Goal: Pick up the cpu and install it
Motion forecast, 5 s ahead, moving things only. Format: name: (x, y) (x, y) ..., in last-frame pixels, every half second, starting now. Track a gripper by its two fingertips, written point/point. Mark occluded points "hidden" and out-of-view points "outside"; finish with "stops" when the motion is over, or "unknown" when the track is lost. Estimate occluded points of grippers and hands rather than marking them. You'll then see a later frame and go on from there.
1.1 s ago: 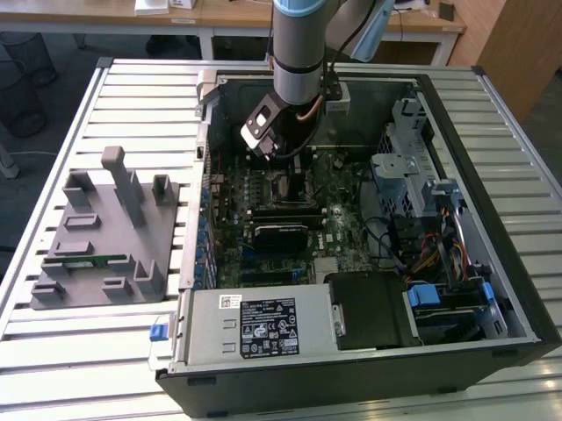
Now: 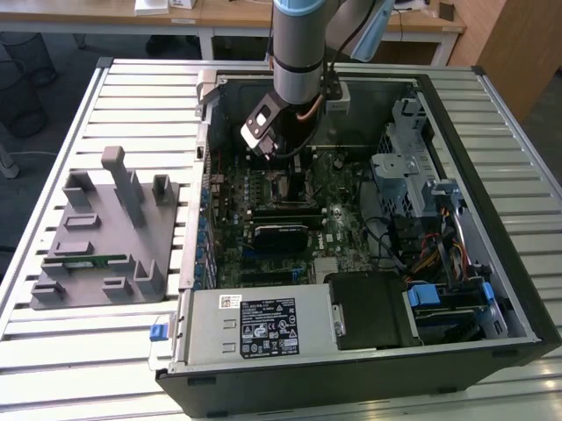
robot gripper: (293, 196)/(292, 178) (293, 195)/(292, 178) (293, 192)/(292, 177) (293, 189)/(292, 177) (293, 187)/(292, 177) (293, 185)/(292, 177) (293, 184)/(292, 177) (293, 183)/(292, 176) (293, 181)/(292, 175) (294, 176)/(293, 170) (294, 167)/(293, 161)

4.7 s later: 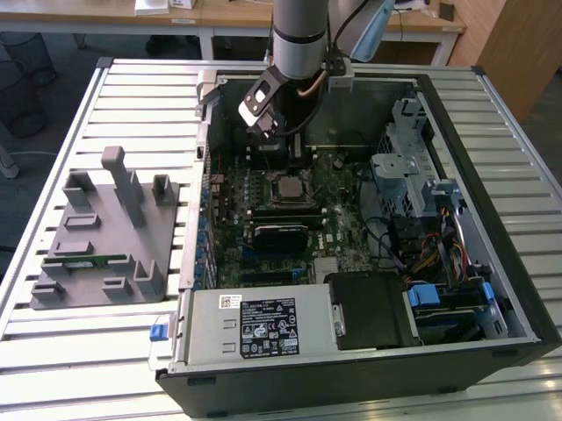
robot gripper: (294, 175)/(293, 168) (294, 162)/(293, 156) (296, 155)/(295, 149) (302, 155)/(301, 149) (308, 156)/(307, 149) (315, 156)/(314, 150) (323, 158)/(322, 151) (327, 158)/(326, 152) (331, 159)/(330, 153) (335, 159)/(334, 153) (336, 160)/(335, 154)

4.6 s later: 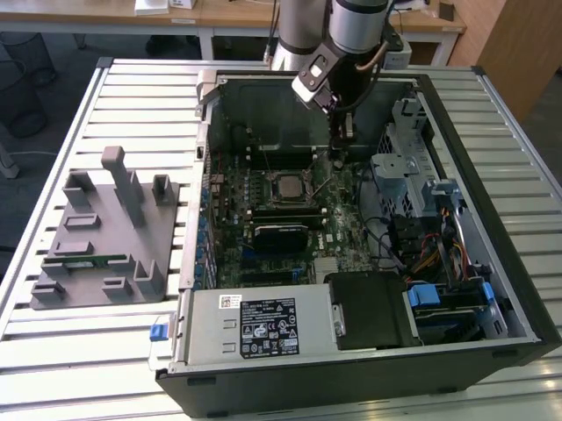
metal CPU socket cover: (318, 175) (318, 175) (318, 175) (318, 175) (318, 175) (315, 174) (311, 173) (304, 175) (292, 184) stops
robot gripper: (335, 159)/(335, 153) (336, 161)/(335, 154) (337, 163)/(336, 156) (337, 164)/(336, 158) (338, 166)/(337, 160) (334, 167)/(333, 161) (327, 168)/(326, 161) (321, 168)/(320, 162) (315, 168)/(314, 162) (309, 169)/(308, 163) (303, 171)/(303, 164)

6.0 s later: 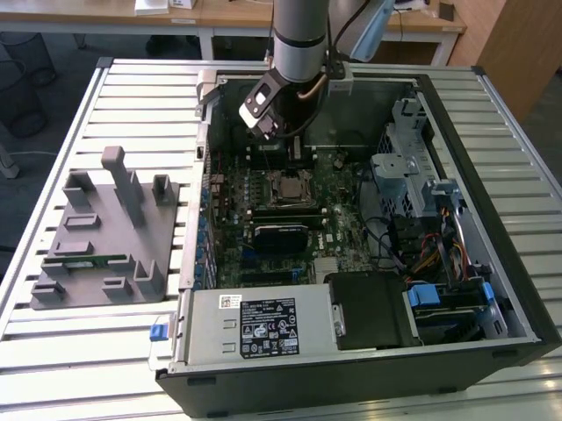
robot gripper: (293, 176)/(292, 170) (290, 179)/(290, 173) (287, 182)/(287, 176) (285, 185)/(284, 179) (282, 188)/(282, 182) (282, 189)/(282, 182) (283, 189)/(283, 182) (284, 189)/(284, 182) (284, 187)/(284, 181) (284, 184)/(284, 178) (285, 181)/(285, 174)

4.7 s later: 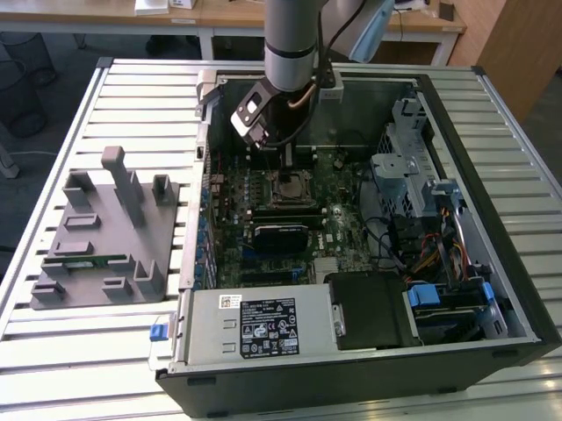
robot gripper: (284, 182)/(284, 175) (285, 180)/(285, 174) (286, 179)/(286, 173) (288, 179)/(288, 173) (290, 179)/(290, 173) (291, 178)/(291, 172) (292, 177)/(292, 170) (292, 170)/(292, 163) (292, 163)/(292, 157) (293, 160)/(292, 154) (293, 157)/(292, 151)

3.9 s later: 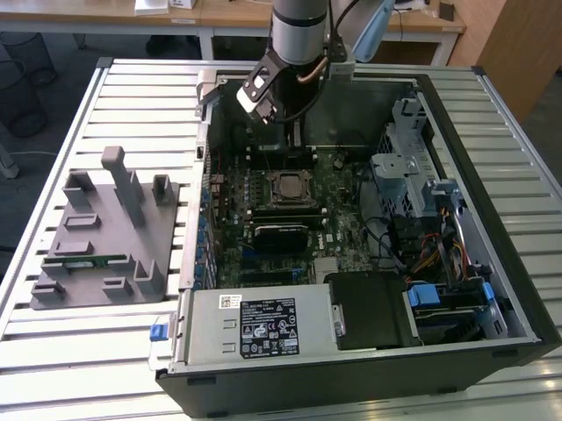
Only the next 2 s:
robot gripper: (292, 164)/(292, 158) (293, 161)/(292, 155) (293, 157)/(292, 152) (293, 154)/(292, 148) (293, 150)/(292, 145)

